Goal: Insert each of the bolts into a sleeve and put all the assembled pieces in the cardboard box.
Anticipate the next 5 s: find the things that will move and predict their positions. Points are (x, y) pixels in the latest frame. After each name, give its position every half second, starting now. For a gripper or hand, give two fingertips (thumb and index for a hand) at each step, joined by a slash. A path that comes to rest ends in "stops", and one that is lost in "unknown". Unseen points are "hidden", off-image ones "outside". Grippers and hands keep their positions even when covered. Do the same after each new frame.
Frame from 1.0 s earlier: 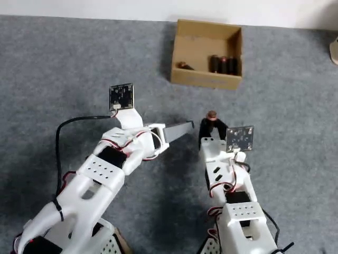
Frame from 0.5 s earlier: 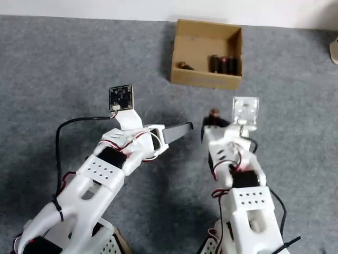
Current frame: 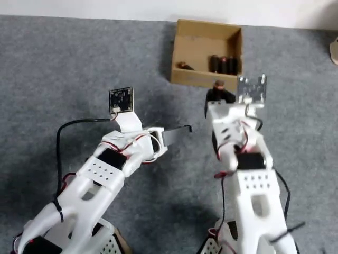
copper-headed bolt in dark sleeve: (218, 92) (226, 71) (221, 50) (209, 49) (206, 56) (203, 63) stops
left gripper: (191, 129)/(149, 129) (156, 130)/(149, 129) (154, 126)/(150, 125) (154, 125)/(150, 124) (154, 125)/(150, 124) (154, 125)/(150, 124) (149, 136)/(144, 135) (144, 133)/(140, 133) (139, 133)/(136, 132) (123, 147)/(119, 146) (107, 161)/(102, 161)
right gripper: (211, 91)/(223, 91) (220, 73)/(232, 72) (215, 52)/(226, 52) (204, 50)/(215, 50) (202, 57)/(213, 57) (201, 64)/(212, 63) (221, 69)/(234, 69) (229, 94)/(242, 94) (228, 120)/(241, 120) (224, 140)/(237, 140) (220, 159)/(232, 160)
human hand: outside outside (304, 238)/(290, 247) (285, 222)/(258, 225) outside outside outside outside outside outside outside

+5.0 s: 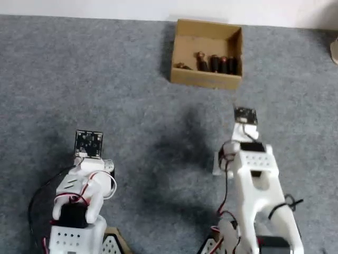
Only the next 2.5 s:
left gripper: (107, 161)/(102, 161) (109, 171)/(104, 170) (110, 177)/(105, 176) (110, 180)/(105, 179) stops
right gripper: (220, 159)/(232, 160) (218, 161)/(229, 162) (217, 163)/(228, 165) (218, 165)/(229, 166) (218, 171)/(228, 173) (217, 177)/(228, 179)

